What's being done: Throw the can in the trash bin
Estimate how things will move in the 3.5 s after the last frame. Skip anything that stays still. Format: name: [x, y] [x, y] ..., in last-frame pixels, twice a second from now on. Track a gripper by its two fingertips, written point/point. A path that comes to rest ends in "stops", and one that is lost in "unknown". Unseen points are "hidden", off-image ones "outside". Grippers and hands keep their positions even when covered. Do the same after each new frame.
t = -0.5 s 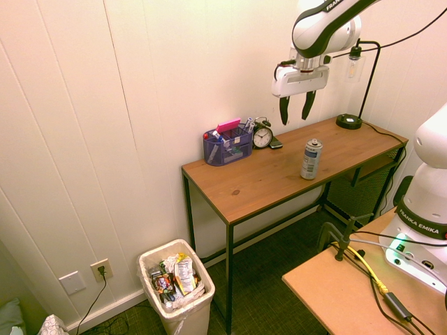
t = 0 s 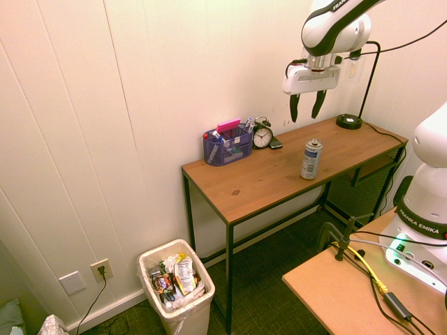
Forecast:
silver and blue spray can: [311, 160] [311, 160] [311, 160] [290, 147] [268, 134] [232, 134] [178, 160] [164, 179]
robot gripper: [294, 122]/[313, 118] [300, 137]/[318, 133] [305, 153]/[324, 149] [283, 139]/[301, 134] [261, 126]/[277, 120] [223, 126]/[238, 119] [167, 146]/[183, 138] [149, 147]/[167, 138]

